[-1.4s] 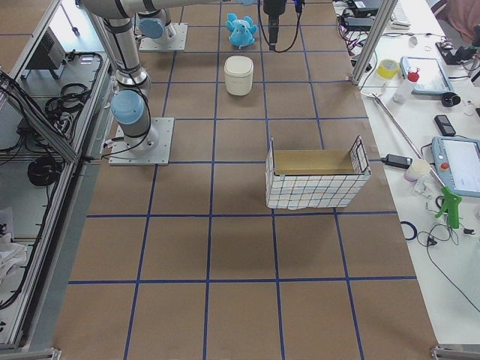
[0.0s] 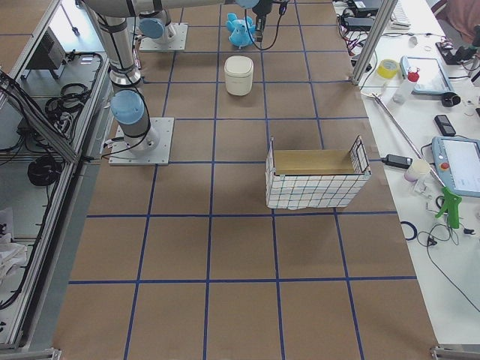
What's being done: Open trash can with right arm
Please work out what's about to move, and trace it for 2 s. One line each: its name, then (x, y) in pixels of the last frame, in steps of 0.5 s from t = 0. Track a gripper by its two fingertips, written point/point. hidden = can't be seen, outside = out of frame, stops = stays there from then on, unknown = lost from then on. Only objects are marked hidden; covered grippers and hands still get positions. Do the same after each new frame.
black robot gripper: (259, 42)/(259, 40) (248, 57)/(248, 55) (237, 71)/(237, 70) (240, 67)/(240, 65) (244, 62)/(244, 61)

